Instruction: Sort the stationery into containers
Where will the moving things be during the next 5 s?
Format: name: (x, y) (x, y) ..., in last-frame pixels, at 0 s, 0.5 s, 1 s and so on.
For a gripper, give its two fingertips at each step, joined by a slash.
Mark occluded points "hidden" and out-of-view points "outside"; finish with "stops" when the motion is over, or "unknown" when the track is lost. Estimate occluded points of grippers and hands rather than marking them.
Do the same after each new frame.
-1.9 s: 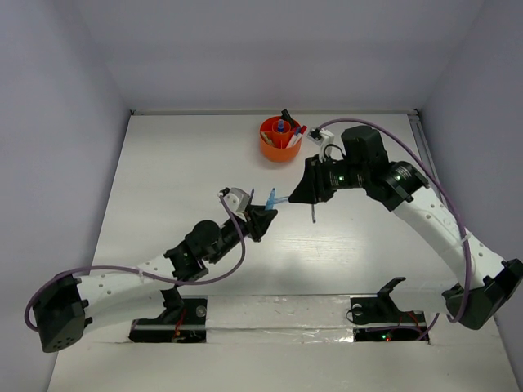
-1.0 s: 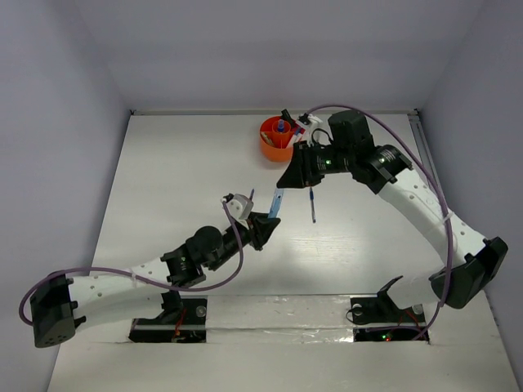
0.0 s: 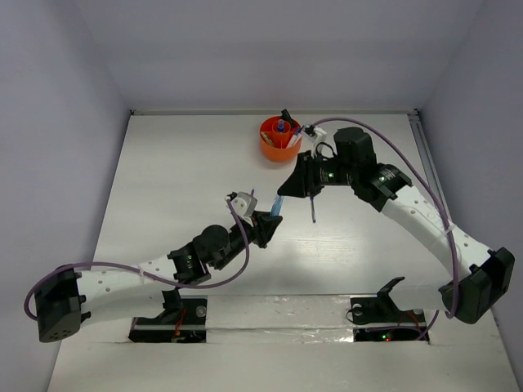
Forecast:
light blue highlighter: (275, 209) (273, 214) (270, 218) (267, 213) (268, 200) (274, 168) (279, 140) hidden hidden hidden hidden
translucent blue highlighter cap: (279, 200) (275, 205) (272, 210) (269, 203) (268, 187) (273, 157) (278, 131) hidden hidden hidden hidden
robot's left gripper: (278, 213)/(281, 215) (277, 213)/(280, 215) (272, 219)/(276, 221) (268, 221)/(271, 223) (257, 212)/(272, 219) (233, 208)/(257, 216) (234, 207)/(261, 214) (237, 207)/(263, 214) (236, 206)/(262, 213) (240, 209)/(266, 216) (242, 210)/(268, 217)
robot's right gripper: (279, 189)/(282, 188) (275, 198)/(278, 196) (270, 207)/(273, 205) (267, 210)/(271, 209) (269, 176)/(273, 176) (273, 124)/(279, 124) (277, 127)/(283, 126) (276, 122)/(282, 121) (281, 138)/(286, 137) (295, 131)/(301, 130) (297, 135)/(302, 135)

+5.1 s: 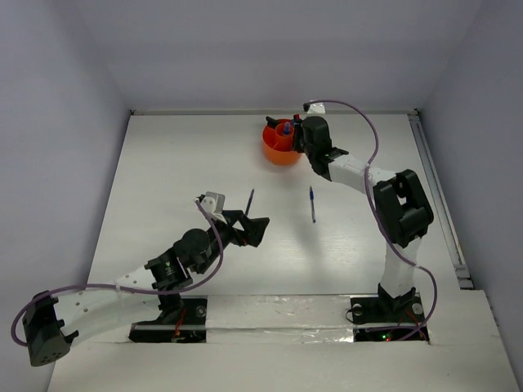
blue ballpoint pen: (312, 204) (312, 204) (312, 204) (311, 203) (304, 199) (269, 193) (264, 196) (260, 198) (245, 191) (224, 180) (216, 178)
robot's left gripper: (242, 210)/(268, 217) (242, 200)/(269, 205) (237, 192)/(263, 195) (243, 210)/(255, 212) (256, 216)/(261, 217) (257, 212)/(267, 215) (259, 207)/(267, 209) (266, 207)/(267, 207) (248, 207)/(250, 207) (227, 192)/(229, 192) (224, 192)/(226, 192)
robot's right gripper: (295, 136)/(302, 136) (297, 136)/(306, 136) (308, 193)/(322, 192) (308, 196)/(313, 196) (310, 186)/(310, 186) (265, 185)/(265, 185) (261, 187)/(261, 187) (259, 188)/(259, 188) (266, 198)/(271, 195) (259, 231)/(266, 225) (243, 238)/(251, 229)

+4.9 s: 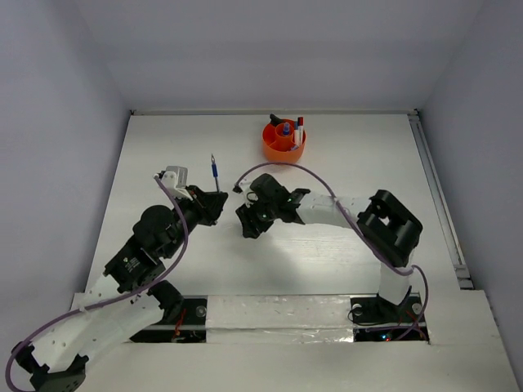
blue ballpoint pen: (217, 178) (216, 178) (218, 178) (237, 195) (251, 206) (255, 206) stops
robot's left gripper: (224, 192)/(226, 193) (225, 192)/(227, 193) (225, 192)/(226, 192) (247, 203)/(248, 204) (263, 216)/(264, 216) stops
robot's right gripper: (244, 236)/(252, 227) (243, 236)/(249, 229) (249, 232)/(249, 232) (271, 202)/(271, 201) (264, 168)/(265, 168) (259, 165)/(260, 165) (260, 167)/(260, 167) (261, 167)/(261, 167) (261, 168)/(261, 168) (261, 168)/(262, 168) (265, 164)/(265, 164)

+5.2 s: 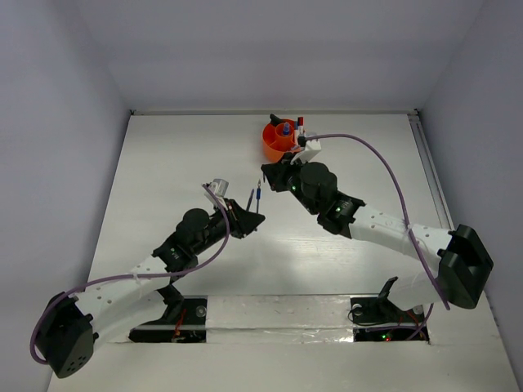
blue ballpoint pen: (257, 204) (258, 204) (259, 204) (258, 203) (257, 202) (257, 201) (257, 199) (256, 200) (255, 201) (255, 202) (266, 187)
small blue pen cap: (264, 175) (261, 176) (260, 175) (260, 174) (259, 174) (260, 176) (260, 176) (258, 178) (259, 180) (260, 181) (269, 165)
robot's left gripper: (262, 215)/(264, 215) (263, 215)/(264, 215) (264, 216)/(265, 216) (262, 214)/(263, 214) (262, 213)/(263, 213) (261, 211)/(262, 211) (260, 207)/(262, 207) (257, 210)/(258, 211) (256, 215)/(257, 216) (256, 215)/(258, 215) (244, 204)/(264, 212)
robot's right gripper: (264, 164)/(265, 164) (262, 166)/(262, 166) (261, 165)/(261, 165) (260, 165)/(260, 165) (260, 165)/(260, 165) (260, 170)/(260, 170) (260, 172)/(260, 172) (257, 177)/(258, 177) (259, 185)/(260, 185) (259, 181)/(260, 181) (270, 162)/(271, 162)

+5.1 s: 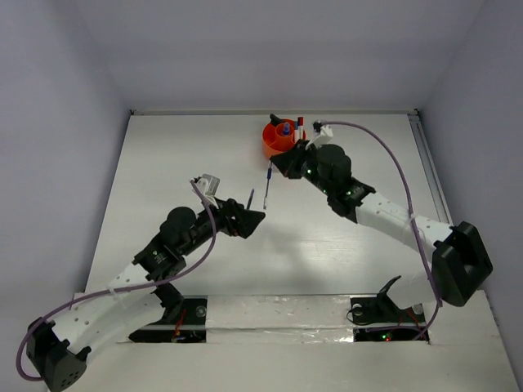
light blue highlighter: hidden (294, 149) hidden hidden hidden hidden (284, 123) (280, 123) stops
translucent blue highlighter cap: hidden (296, 147) hidden hidden hidden hidden (284, 121) (280, 121) stops
blue ballpoint pen: (268, 185) (262, 129) (270, 122) (273, 128) (276, 136) (279, 143) hidden hidden hidden hidden hidden
small blue pen cap: (270, 163) (261, 111) hidden hidden hidden hidden hidden hidden hidden hidden hidden
dark purple pen: (249, 204) (249, 204) (249, 204) (249, 204) (249, 204) (249, 204) (249, 204) (249, 204) (253, 203) (258, 202) (263, 201)
robot's left gripper: (243, 204)/(263, 212) (231, 209)/(253, 215) (228, 209)/(250, 214) (227, 208)/(249, 212) (229, 208)/(250, 212) (227, 206)/(249, 210) (224, 201)/(247, 205) (218, 196)/(242, 199) (215, 201)/(238, 203) (217, 207)/(239, 208) (226, 212)/(248, 214)
robot's right gripper: (272, 156)/(272, 156) (262, 100)/(263, 100) (271, 89)/(271, 89) (271, 103)/(272, 103) (273, 120)/(275, 120) (271, 118)/(283, 113) (281, 137)/(284, 136) (252, 202)/(264, 197) (246, 199)/(259, 196) (257, 194)/(258, 194) (261, 194)/(263, 194)

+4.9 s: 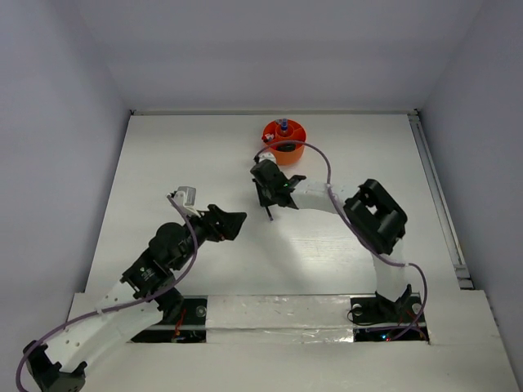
dark purple pen: (266, 205) (253, 186) (248, 196) (248, 200) (241, 199) (223, 196) (203, 182) (197, 178) (188, 178) (182, 178) (181, 176)
robot's left gripper: (223, 211)/(245, 213) (235, 209)/(255, 210) (247, 207)/(259, 207) (252, 203)/(254, 203) (252, 202)/(253, 202) (232, 201)/(233, 201) (212, 182)/(214, 182) (208, 178)/(210, 178) (193, 178)/(196, 178) (189, 178)/(192, 178) (189, 176)/(192, 176)
robot's right gripper: (263, 197)/(264, 197) (248, 177)/(249, 177) (243, 188)/(244, 187) (242, 191)/(243, 191) (241, 191)/(241, 191) (248, 197)/(253, 193) (239, 215)/(245, 207) (230, 233)/(235, 221) (226, 241)/(231, 229) (220, 238)/(228, 226) (220, 221)/(232, 210)

